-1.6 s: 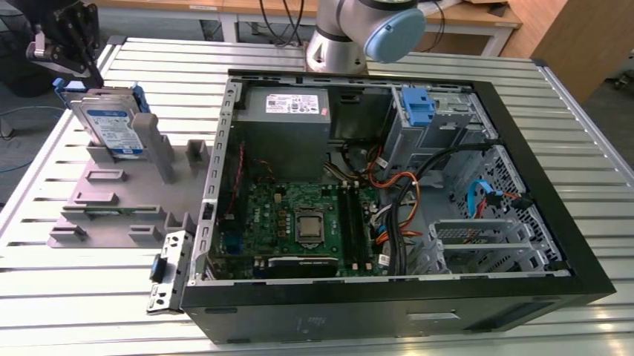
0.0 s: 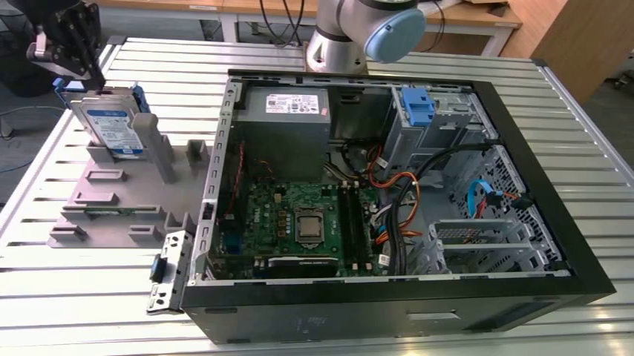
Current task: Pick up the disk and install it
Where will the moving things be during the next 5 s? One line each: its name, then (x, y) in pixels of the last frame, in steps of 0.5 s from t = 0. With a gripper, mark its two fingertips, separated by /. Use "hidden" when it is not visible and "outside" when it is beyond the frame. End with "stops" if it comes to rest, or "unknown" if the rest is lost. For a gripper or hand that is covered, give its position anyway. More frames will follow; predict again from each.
gripper: (89, 108)/(89, 109) (91, 103)/(86, 114) (93, 97)/(83, 119) (96, 95)/(83, 121) (98, 98)/(85, 124) (99, 101)/(87, 128) (100, 104)/(88, 130) (102, 107)/(90, 133) stops

